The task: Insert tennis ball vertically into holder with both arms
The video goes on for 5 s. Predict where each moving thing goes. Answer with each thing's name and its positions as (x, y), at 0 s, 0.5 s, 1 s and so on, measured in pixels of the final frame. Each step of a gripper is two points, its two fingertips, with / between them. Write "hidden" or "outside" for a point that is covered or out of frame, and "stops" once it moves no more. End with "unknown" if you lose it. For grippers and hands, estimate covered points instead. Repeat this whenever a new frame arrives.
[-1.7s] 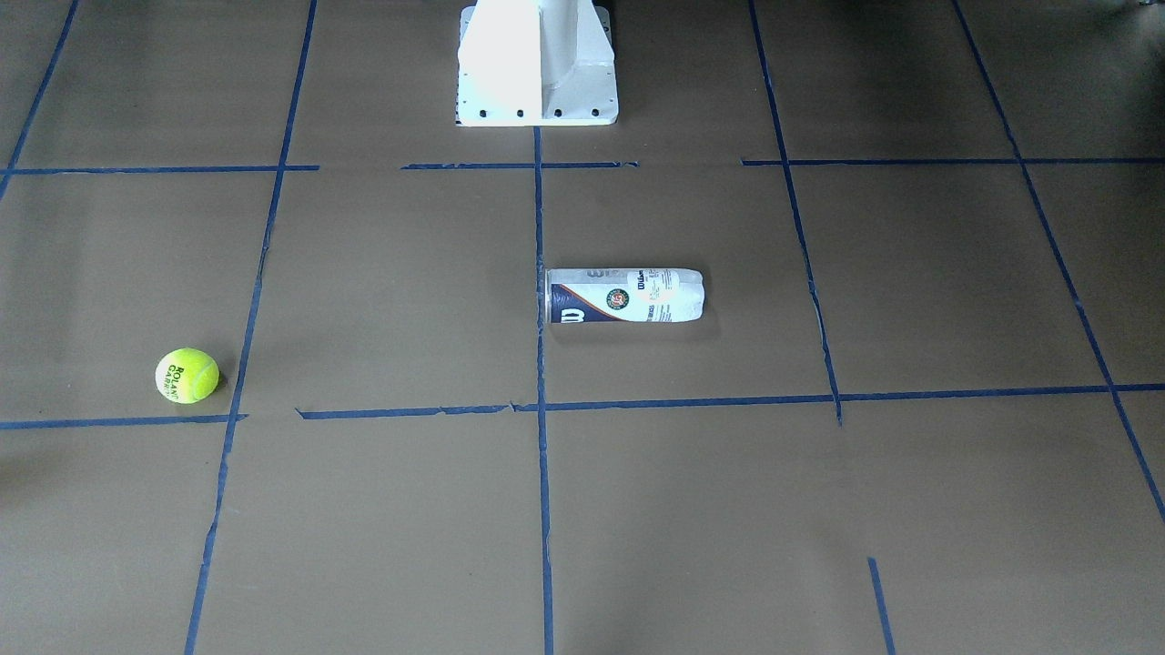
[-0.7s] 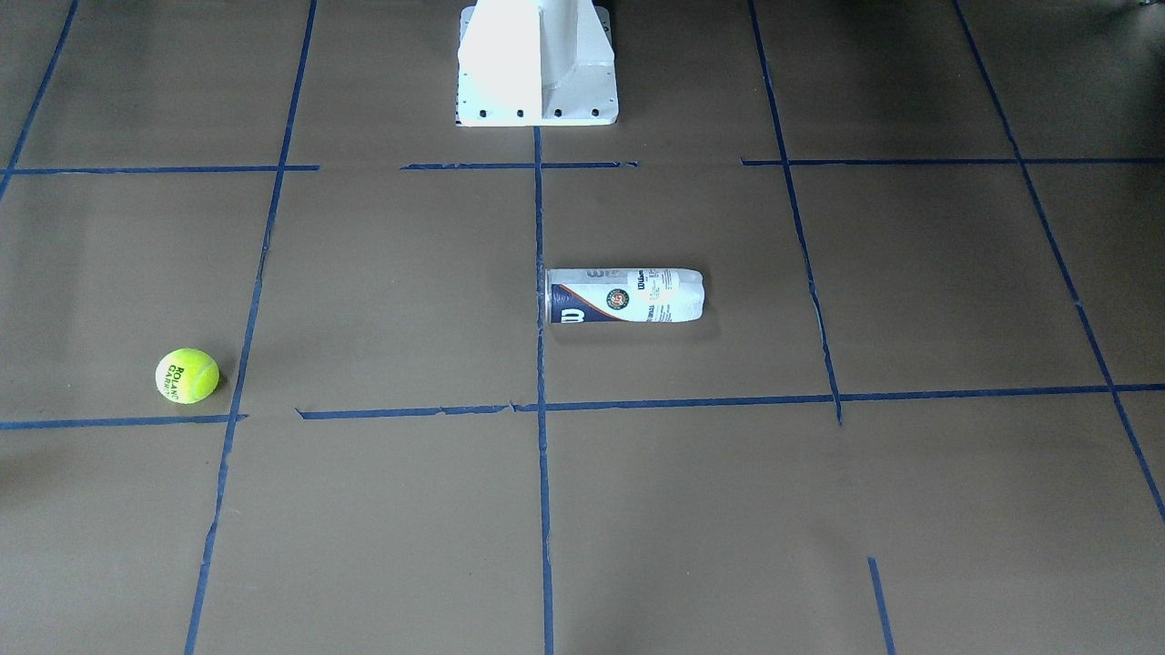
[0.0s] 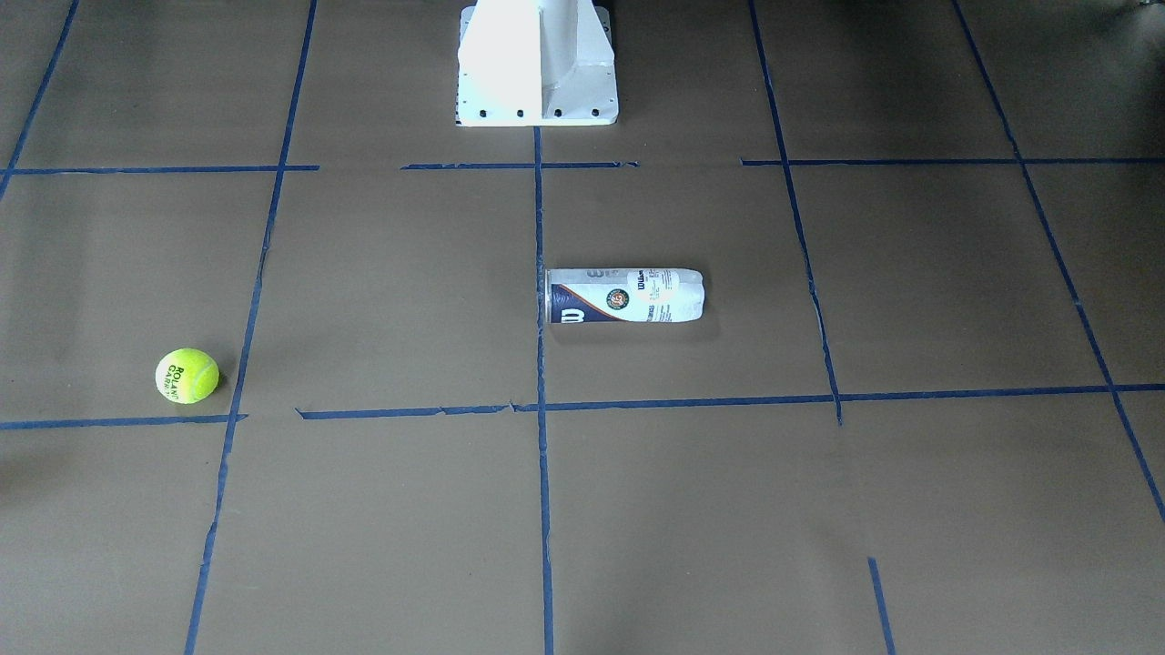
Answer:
robot's left gripper: outside outside/(1155, 195) (1115, 265)/(1049, 228) (917, 301)/(862, 254) (725, 284)/(689, 226) (630, 291)/(615, 237) (576, 303)/(571, 252) (567, 309)/(564, 260) (568, 308)/(565, 260) (566, 311)/(564, 264) (558, 317)/(557, 273)

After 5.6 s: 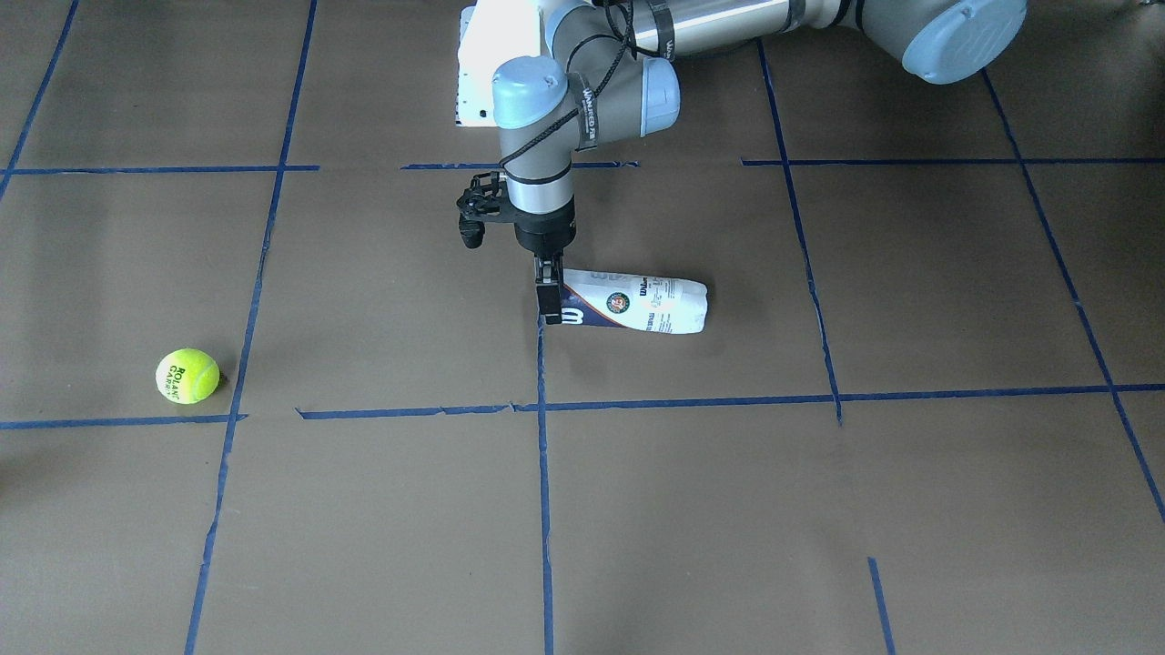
white tennis ball can: (626, 302) (565, 298) (520, 290) (514, 274) (508, 259) (508, 254) (511, 255) (523, 258) (534, 262) stops
robot's left gripper: (556, 321)/(556, 286) (515, 317)/(509, 283) (456, 297)/(428, 259) (472, 277)/(429, 232) (502, 262)/(459, 215) (511, 257)/(470, 211) (516, 259)/(477, 213) (532, 264)/(494, 218) (544, 267)/(505, 222) (549, 267)/(505, 216) (551, 267)/(504, 211)
robot's right gripper: outside outside outside outside outside outside outside (43, 285)/outside (54, 292)/outside (65, 296)/outside (86, 305)/(9, 348)

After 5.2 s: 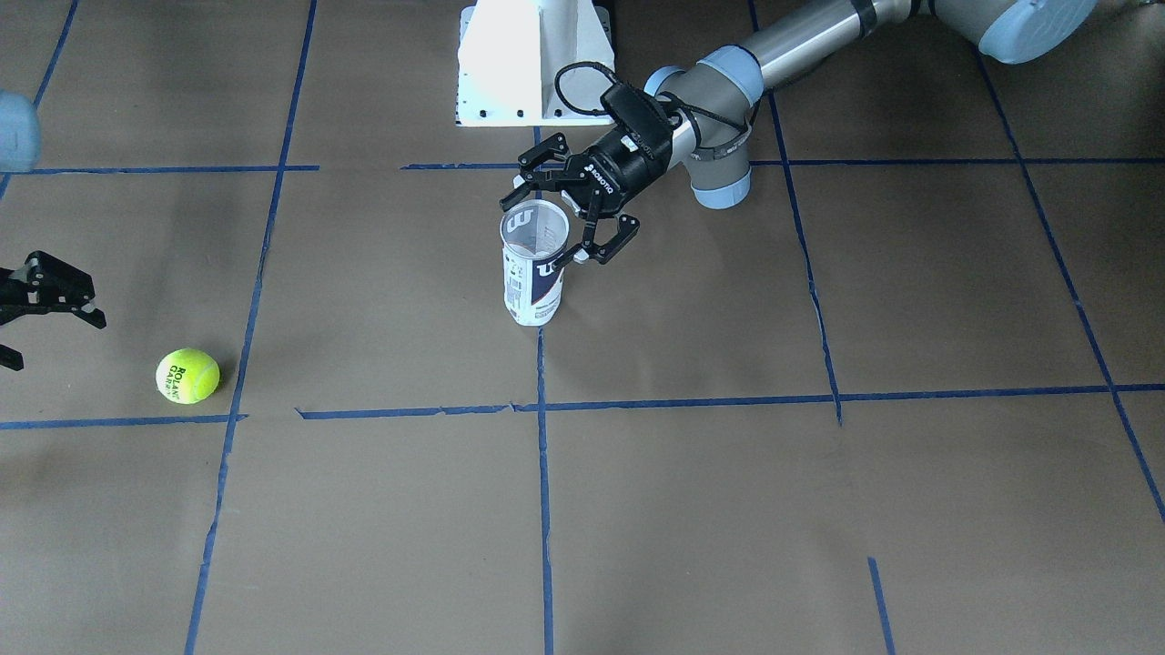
yellow tennis ball: (187, 375) (187, 375) (187, 375) (187, 375) (206, 363) (271, 324) (335, 285) (401, 253) (468, 225) (519, 211) (521, 240)
robot's right gripper: (105, 322)/(29, 360) (158, 346)/(87, 376) (187, 344)/(120, 370) (217, 358)/(150, 382) (222, 366)/(172, 383) (246, 352)/(196, 371) (343, 292)/(288, 306) (457, 234)/(403, 246) (536, 202)/(483, 215) (553, 199)/(497, 213) (562, 192)/(488, 210)

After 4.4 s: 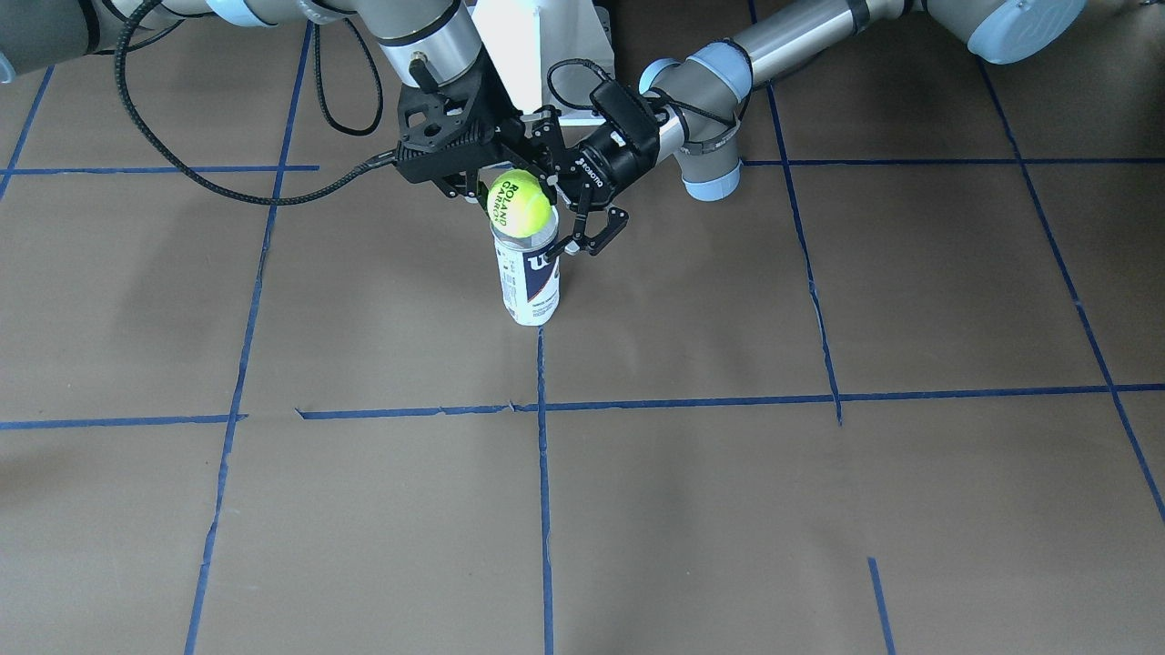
yellow tennis ball: (519, 204) (521, 233) (522, 263) (524, 292) stops
robot's right gripper: (551, 199)/(497, 213) (561, 193)/(487, 211) (553, 194)/(478, 212) (504, 222)/(428, 237) (321, 300)/(237, 317) (192, 349)/(100, 371) (101, 386)/(1, 415) (3, 414)/outside outside outside outside

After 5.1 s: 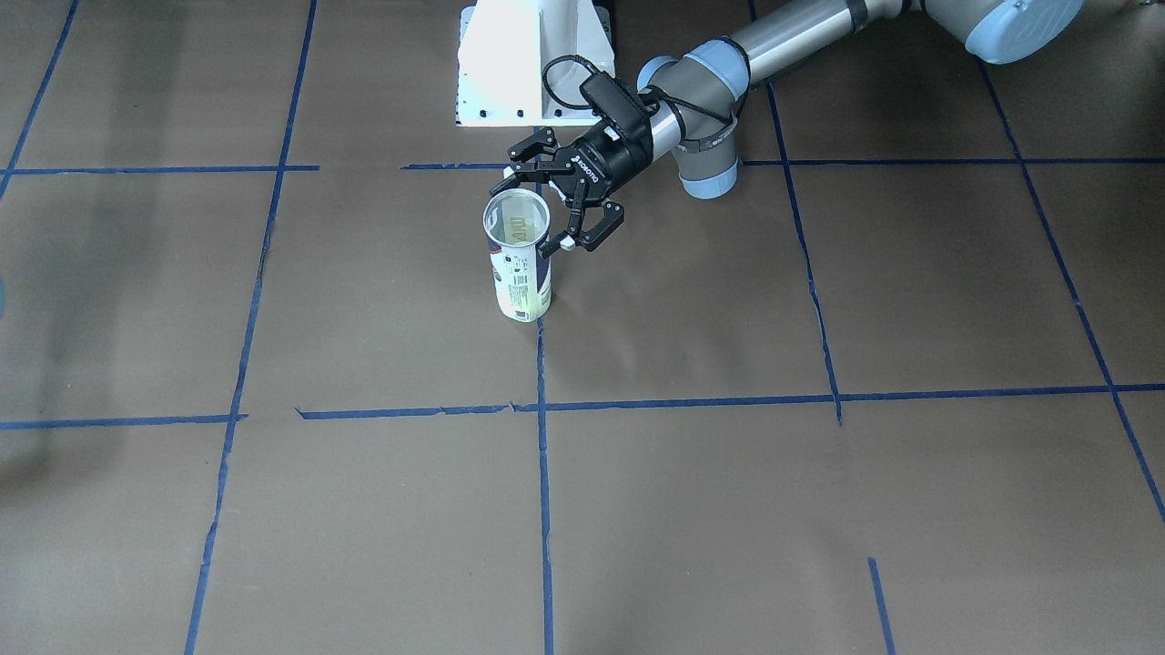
yellow tennis ball: hidden hidden hidden hidden hidden (477, 176) (496, 205) (515, 234) (519, 250) (521, 260) (521, 260)
robot's left gripper: (538, 253)/(494, 201) (539, 253)/(495, 201) (539, 253)/(494, 200) (539, 253)/(494, 201) (537, 252)/(493, 201) (537, 252)/(492, 200) (537, 252)/(493, 200) (538, 253)/(493, 200) (537, 251)/(492, 199) (527, 221)/(481, 164) (536, 218)/(485, 159)
robot's right gripper: outside outside outside (109, 346)/(42, 365) (396, 202)/(341, 215) (520, 168)/(466, 180) (541, 193)/(487, 203) (547, 195)/(474, 206) (548, 196)/(473, 208) (535, 204)/(457, 216) (386, 256)/(304, 264)

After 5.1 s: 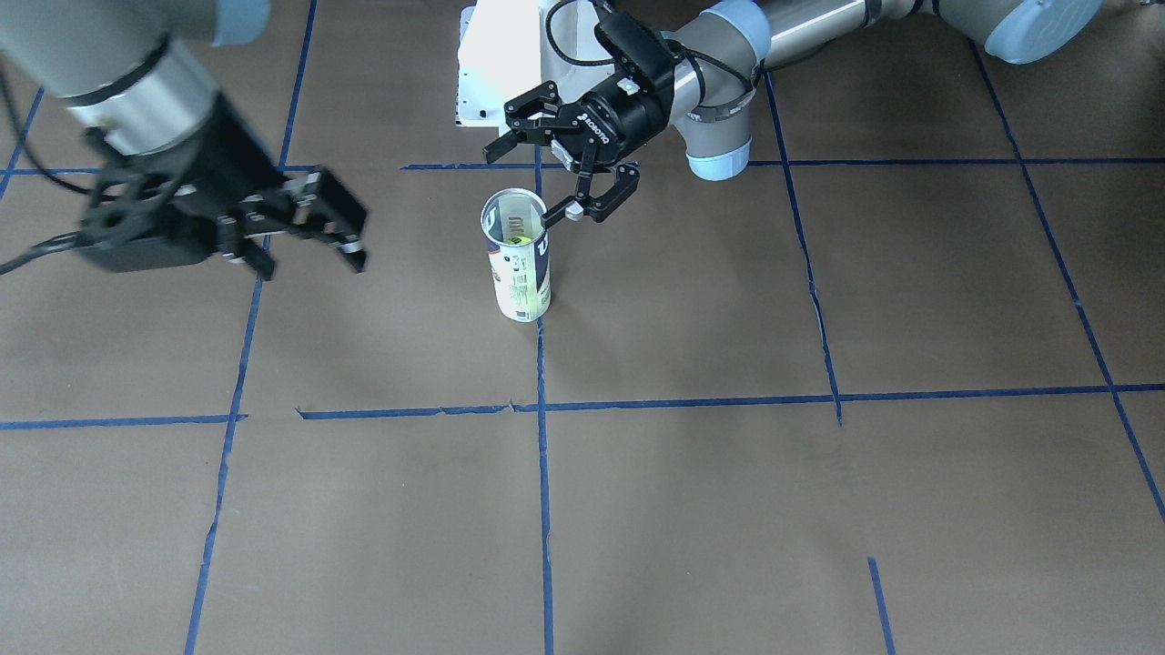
robot's left gripper: (543, 225)/(490, 166) (672, 325)/(602, 275) (837, 422)/(755, 392) (1017, 458)/(931, 441) (1149, 429)/(1061, 410) outside/(1112, 371) outside outside outside outside outside
robot's right gripper: (364, 262)/(281, 271) (190, 321)/(101, 333) (86, 378)/outside outside outside outside outside outside outside outside outside

